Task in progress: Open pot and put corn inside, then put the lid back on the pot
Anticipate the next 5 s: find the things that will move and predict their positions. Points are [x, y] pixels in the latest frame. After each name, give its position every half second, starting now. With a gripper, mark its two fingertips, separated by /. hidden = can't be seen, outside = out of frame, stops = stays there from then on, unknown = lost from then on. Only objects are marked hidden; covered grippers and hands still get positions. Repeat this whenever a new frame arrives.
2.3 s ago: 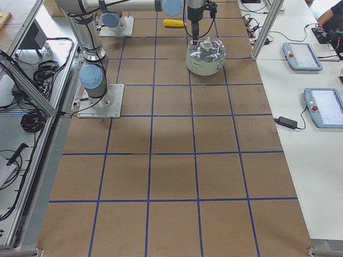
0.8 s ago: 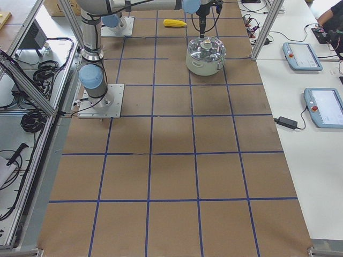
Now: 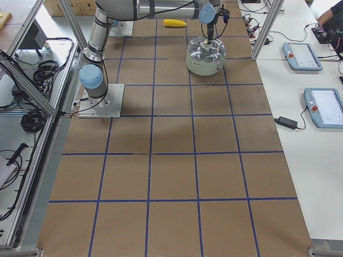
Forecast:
glass pot lid: [206, 49] [206, 49] [206, 47] [207, 46] [207, 44] [201, 41] [194, 40] [190, 43] [186, 47] stops
robot's left gripper: outside outside outside outside outside outside outside/[173, 2] [171, 11]/[171, 17] [173, 18]/[172, 23] [173, 20]/[172, 25] [174, 19]/[173, 21]
robot's right gripper: [209, 35]/[209, 44] [208, 37]/[208, 46] [208, 39]/[209, 47] [208, 41]/[208, 46] [209, 37]/[209, 41] [205, 27]/[206, 32] [194, 34]/[194, 40] [188, 38]/[188, 44] stops

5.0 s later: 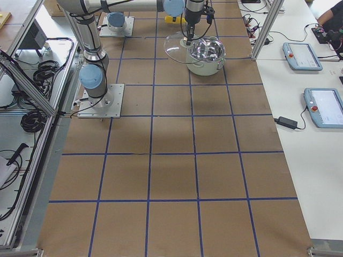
glass pot lid: [185, 48] [186, 48] [186, 48] [186, 49] [186, 51] [186, 52] [186, 52] [186, 51] [191, 42] [196, 42] [201, 44]
yellow corn cob: [176, 20] [183, 18] [195, 21] [206, 24] [209, 33] [212, 42] [208, 49] [205, 55] stops
robot's left gripper: [174, 18]/[174, 21] [179, 15]/[179, 17] [191, 16]/[191, 17] [202, 23]/[203, 25] [209, 35]/[210, 36] [207, 40]/[210, 43] [206, 34]/[210, 40] [202, 9]/[204, 15] outside outside outside
robot's right gripper: [189, 39]/[188, 45] [189, 39]/[188, 45] [189, 39]/[189, 45] [189, 40]/[189, 46] [189, 42]/[189, 48] [189, 44]/[188, 50] [188, 44]/[188, 50] [189, 43]/[188, 49] [193, 34]/[193, 40] [203, 31]/[203, 36] [207, 36]/[208, 41]

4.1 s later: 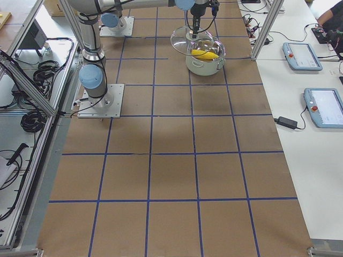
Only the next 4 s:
glass pot lid: [192, 41] [197, 43] [202, 45] [206, 46] stops
robot's right gripper: [195, 32]/[195, 38] [204, 32]/[204, 37] [207, 37]/[208, 42] [208, 39]/[208, 44] [208, 40]/[209, 45] [210, 38]/[210, 45] [212, 33]/[213, 40] [210, 27]/[211, 38] [197, 34]/[197, 45]

